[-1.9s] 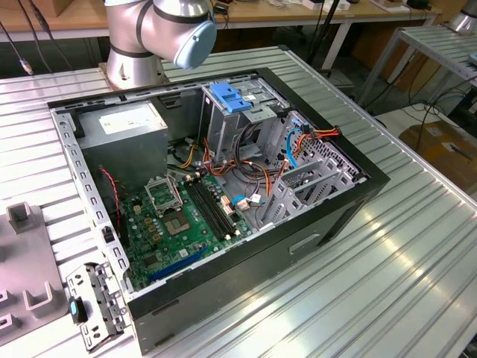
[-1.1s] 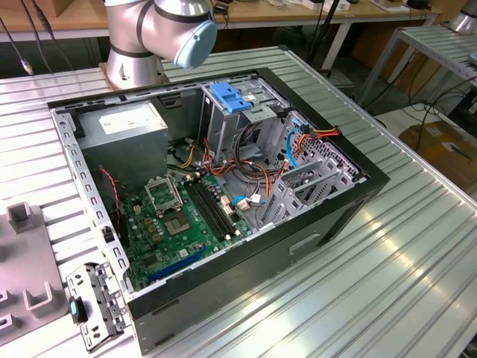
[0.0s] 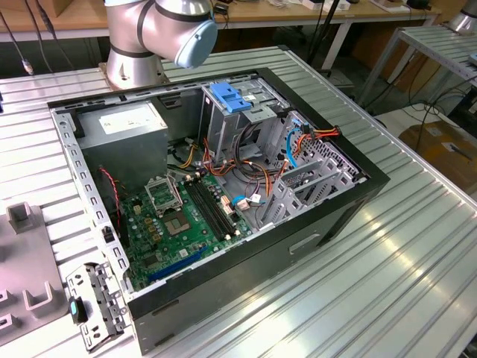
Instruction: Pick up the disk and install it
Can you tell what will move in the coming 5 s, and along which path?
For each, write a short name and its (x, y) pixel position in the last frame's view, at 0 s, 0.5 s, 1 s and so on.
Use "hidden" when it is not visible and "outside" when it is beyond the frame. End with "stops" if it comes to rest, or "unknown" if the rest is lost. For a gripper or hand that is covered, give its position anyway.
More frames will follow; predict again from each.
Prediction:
hard disk in blue caddy: hidden hidden hidden hidden (2, 59) (5, 58) (11, 57) (18, 57) (27, 56) (36, 55) (45, 54)

